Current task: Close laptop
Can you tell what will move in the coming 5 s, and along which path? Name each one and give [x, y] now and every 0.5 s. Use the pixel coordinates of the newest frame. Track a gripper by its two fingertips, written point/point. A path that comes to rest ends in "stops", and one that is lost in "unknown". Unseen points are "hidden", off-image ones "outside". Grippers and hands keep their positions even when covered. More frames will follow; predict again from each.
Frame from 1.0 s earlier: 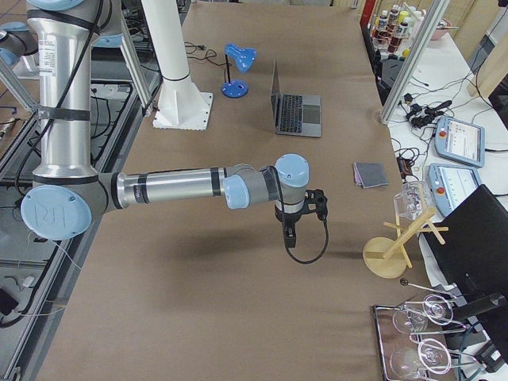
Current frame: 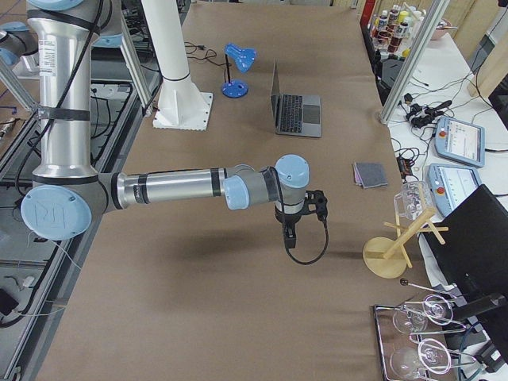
right gripper: [291, 248]/[291, 244] [291, 248]/[290, 244] [290, 248]/[290, 244] [288, 234]/[288, 230] [286, 215]/[286, 212] [274, 174]/[274, 171] [263, 133]/[263, 130] [261, 122]/[261, 120] [260, 112]/[260, 110] [264, 108]/[264, 106] [272, 107]/[272, 104]
left gripper: outside outside outside outside outside outside [273, 38]/[273, 36] [270, 48]/[270, 46] [267, 58]/[267, 56] [271, 61]/[271, 60] [279, 61]/[279, 60]

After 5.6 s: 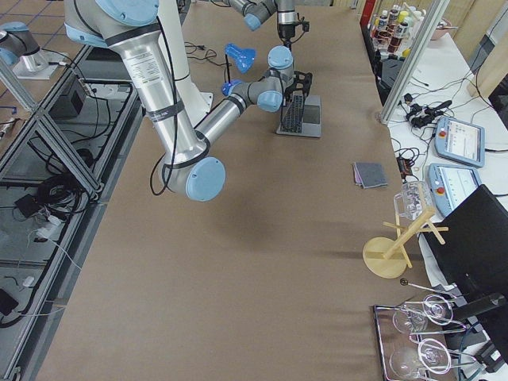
right gripper: [280, 106]/[280, 103] [296, 112]/[296, 109] [312, 118]/[312, 115] [320, 122]/[320, 120] [319, 125]/[319, 123] [314, 162]/[314, 159] [309, 206]/[309, 203] [299, 262]/[299, 258] [297, 283]/[297, 279] [299, 288]/[298, 284] [300, 287]/[299, 283]
left gripper: [289, 61]/[289, 60] [300, 72]/[300, 70] [310, 82]/[310, 80] [316, 88]/[316, 86] [317, 89]/[317, 87] [308, 62]/[308, 60] [295, 29]/[295, 28] outside outside outside outside

